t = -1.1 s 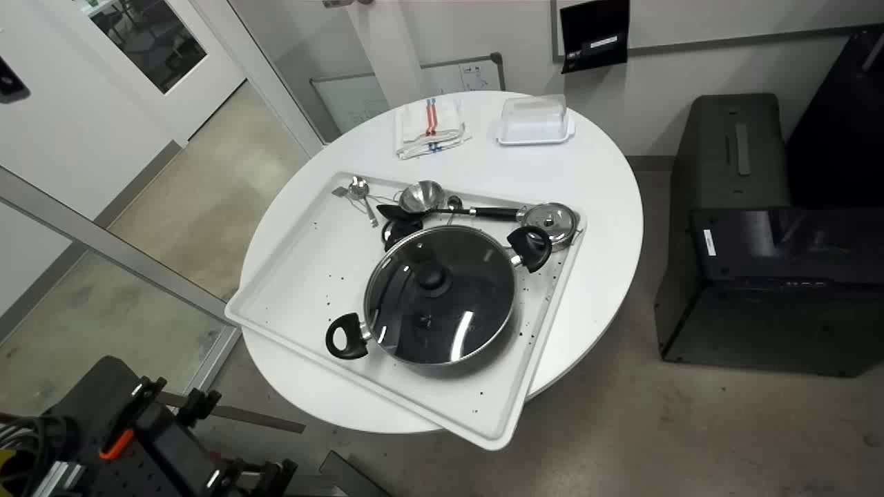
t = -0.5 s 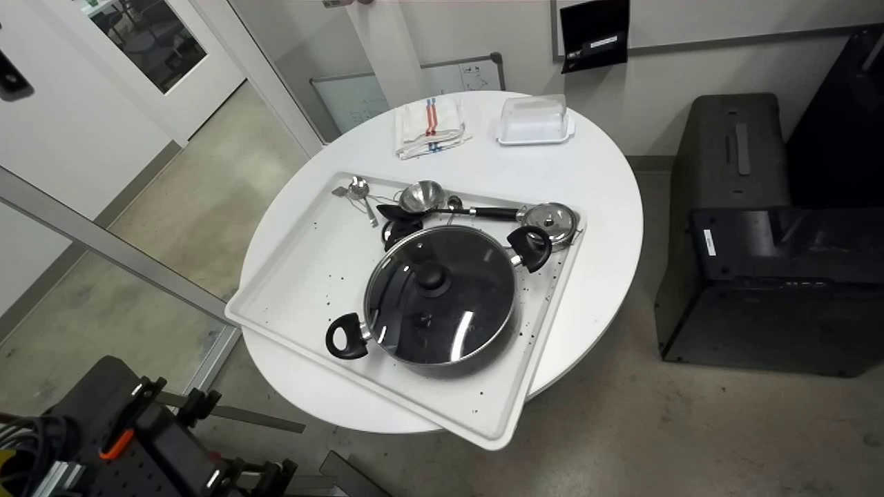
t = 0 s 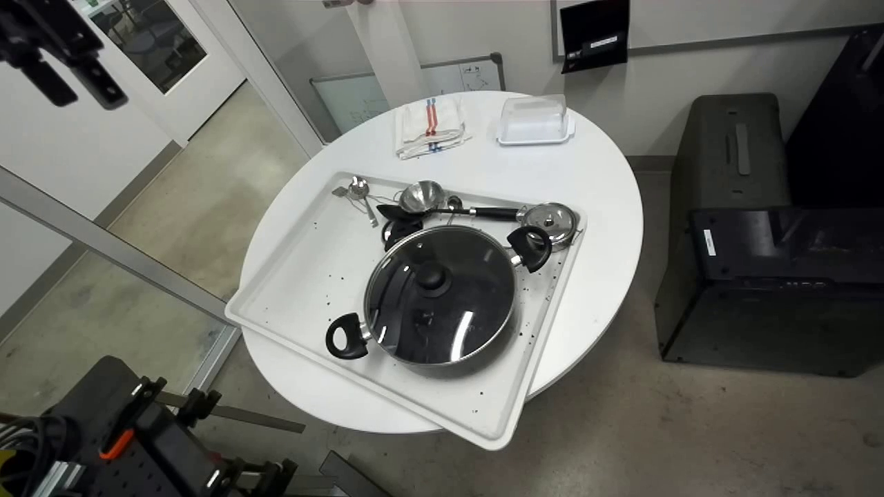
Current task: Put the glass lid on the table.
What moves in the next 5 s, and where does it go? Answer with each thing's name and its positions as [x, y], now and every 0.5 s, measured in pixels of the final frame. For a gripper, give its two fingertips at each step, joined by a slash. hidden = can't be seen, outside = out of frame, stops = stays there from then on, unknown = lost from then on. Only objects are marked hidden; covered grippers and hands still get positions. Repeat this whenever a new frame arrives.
gripper: [117, 104]/[72, 103] [248, 155]/[211, 142] [341, 191]/[311, 168] [402, 230]/[377, 201] [426, 265]/[403, 235] [431, 292]/[409, 260] [442, 296]/[418, 266] [449, 293]/[425, 263] [448, 290]/[428, 267] [448, 285]/[434, 270] [446, 279]/[431, 264]

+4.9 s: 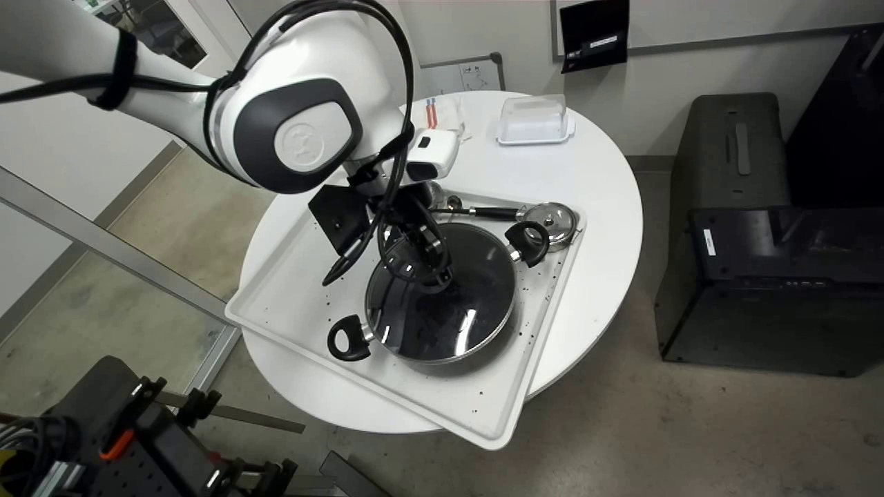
glass lid with black knob: [441, 290] [432, 274] [406, 260] [363, 253] [344, 258] [327, 264] [309, 269] [324, 269] [338, 273] stops
gripper: [447, 282]/[433, 267] [437, 263]/[421, 249] [411, 247]/[394, 234] [370, 240]/[353, 230] [327, 243]/[309, 237] [307, 250]/[289, 247] [312, 255]/[295, 252] [327, 254]/[310, 252] [337, 258]/[320, 257] stops

